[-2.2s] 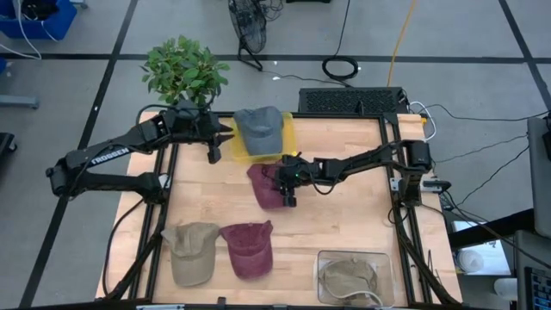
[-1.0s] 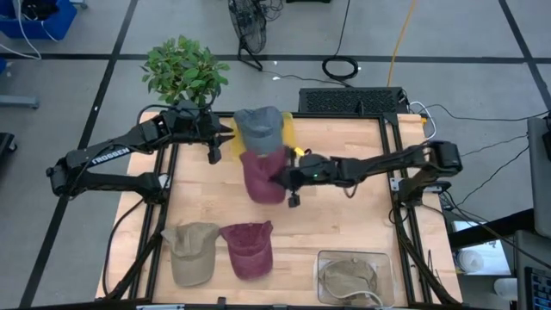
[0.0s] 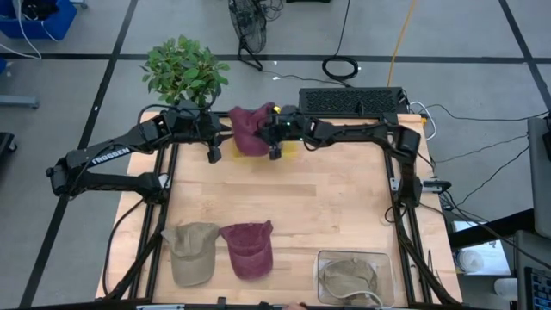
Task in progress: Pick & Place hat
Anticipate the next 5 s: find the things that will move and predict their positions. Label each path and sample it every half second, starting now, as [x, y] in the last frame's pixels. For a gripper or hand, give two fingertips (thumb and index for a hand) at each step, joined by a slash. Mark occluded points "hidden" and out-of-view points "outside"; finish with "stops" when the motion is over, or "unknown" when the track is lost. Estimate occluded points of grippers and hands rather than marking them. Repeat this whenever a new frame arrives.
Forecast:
maroon baseball cap: [252, 129] [257, 126] [258, 128] stops
hand on the right: [284, 308]/[293, 304] [276, 307]/[295, 297] [276, 307]/[297, 301] [280, 307]/[298, 302] [287, 307]/[299, 302] [294, 307]/[301, 301] [297, 308]/[301, 302] [296, 308]/[300, 304] [296, 308]/[300, 306] outside outside
robot's left gripper: [233, 130]/[234, 135] [233, 129]/[234, 134] [233, 129]/[234, 134] [233, 129]/[234, 134] [243, 128]/[245, 133] [248, 118]/[250, 123] [245, 117]/[247, 121] stops
robot's right gripper: [254, 132]/[254, 132] [258, 129]/[258, 128] [261, 137]/[260, 134] [257, 141]/[256, 131] [259, 123]/[262, 115] [273, 117]/[275, 114] [274, 118]/[275, 117] [275, 126]/[275, 125] [275, 128]/[275, 128] stops

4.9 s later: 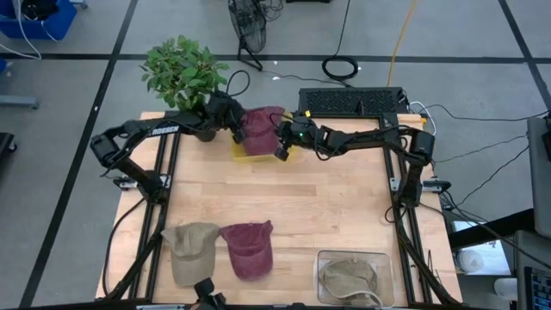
robot's left gripper: [243, 118]/[245, 121] [240, 132]/[242, 136] [246, 166]/[246, 171] [241, 159]/[241, 163] [239, 153]/[240, 157] [243, 155]/[244, 159] [245, 157]/[245, 162] [245, 157]/[245, 162] [245, 157]/[245, 162] [243, 155]/[243, 160] [235, 142]/[236, 147]
robot's right gripper: [274, 131]/[275, 130] [275, 145]/[276, 144] [274, 158]/[274, 157] [284, 153]/[285, 152] [284, 158]/[285, 157] [278, 188]/[277, 184] [285, 162]/[287, 157] [282, 157]/[284, 153] [281, 152]/[284, 147] [277, 161]/[279, 156] [267, 213]/[265, 206]

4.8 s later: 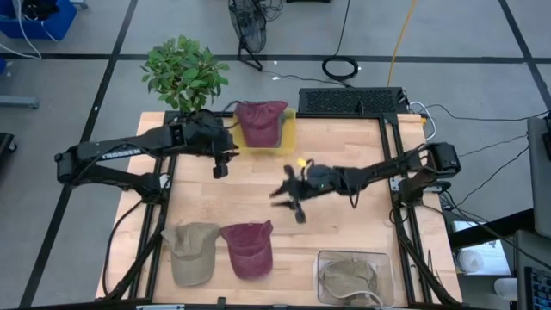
maroon baseball cap: [249, 249] [249, 249] [249, 249] [249, 249] [249, 249] [248, 246] [251, 231] [256, 193] [257, 143] [258, 126] [258, 125]
robot's left gripper: [239, 148]/[240, 154] [235, 141]/[236, 146] [236, 140]/[237, 146] [237, 159]/[238, 164] [237, 164]/[238, 169] [237, 163]/[238, 168] [237, 163]/[238, 168] [237, 163]/[238, 169] [242, 160]/[243, 165] stops
robot's right gripper: [270, 200]/[269, 193] [260, 230]/[258, 223] [255, 245]/[253, 238] [255, 258]/[250, 248] [255, 254]/[251, 245] [254, 246]/[252, 238] [255, 241]/[255, 241] [260, 198]/[260, 198] [262, 145]/[262, 145] [263, 124]/[263, 124] [261, 120]/[261, 120]

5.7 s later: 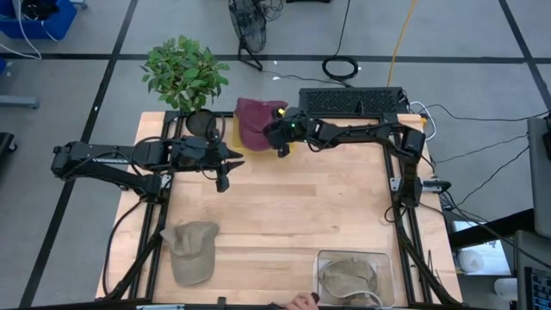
robot's left gripper: [244, 156]/[245, 161] [244, 156]/[245, 162] [240, 155]/[242, 161] [239, 153]/[240, 158] [230, 147]/[232, 152] [234, 139]/[237, 143] [242, 140]/[244, 144] [253, 150]/[255, 154] [258, 147]/[260, 151] [265, 136]/[267, 139] [264, 139]/[266, 142]
robot's right gripper: [262, 129]/[262, 129] [262, 132]/[262, 132] [262, 135]/[262, 130] [264, 124]/[264, 118] [269, 124]/[271, 117] [267, 147]/[269, 142] [274, 144]/[277, 140] [276, 138]/[279, 136] [277, 139]/[280, 135] [292, 144]/[294, 140] [293, 144]/[296, 140]

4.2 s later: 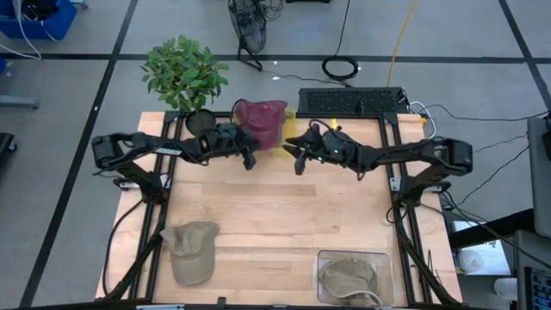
robot's left gripper: [260, 142]/[262, 145] [265, 137]/[267, 140] [263, 140]/[265, 144] [258, 130]/[261, 134] [262, 130]/[265, 134] [262, 134]/[264, 138] [263, 138]/[265, 142] [261, 150]/[263, 154] [249, 183]/[249, 188] [233, 197]/[233, 202] [220, 217]/[221, 222]
robot's right gripper: [282, 144]/[284, 139] [294, 144]/[296, 140] [293, 144]/[296, 140] [293, 143]/[296, 139] [293, 145]/[296, 140] [293, 144]/[296, 140] [293, 142]/[295, 138] [293, 140]/[295, 135] [290, 147]/[291, 142] [291, 145]/[292, 139] [288, 168]/[288, 162]

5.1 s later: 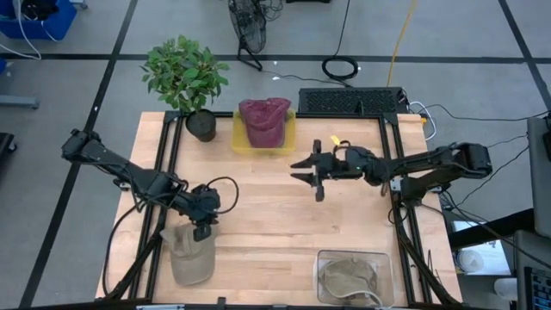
khaki baseball cap: [192, 251] [192, 251] [192, 251] [192, 251] [193, 252] [195, 252] [208, 243] [238, 219] [267, 196] [282, 191] [294, 190]
robot's left gripper: [218, 218]/[218, 223] [204, 236]/[204, 241] [188, 250]/[189, 255] [184, 249]/[189, 260] [181, 252]/[185, 266] [188, 252]/[188, 262] [192, 253]/[192, 253] [231, 225]/[231, 226] [263, 200]/[263, 201] [281, 208]/[281, 209] [292, 199]/[292, 200]
robot's right gripper: [289, 172]/[289, 166] [306, 200]/[305, 194] [306, 199]/[306, 193] [306, 198]/[305, 191] [306, 193]/[305, 186] [305, 193]/[305, 186] [306, 194]/[306, 187] [309, 207]/[307, 200] [308, 203]/[307, 197] [311, 205]/[310, 198] [317, 219]/[314, 206]

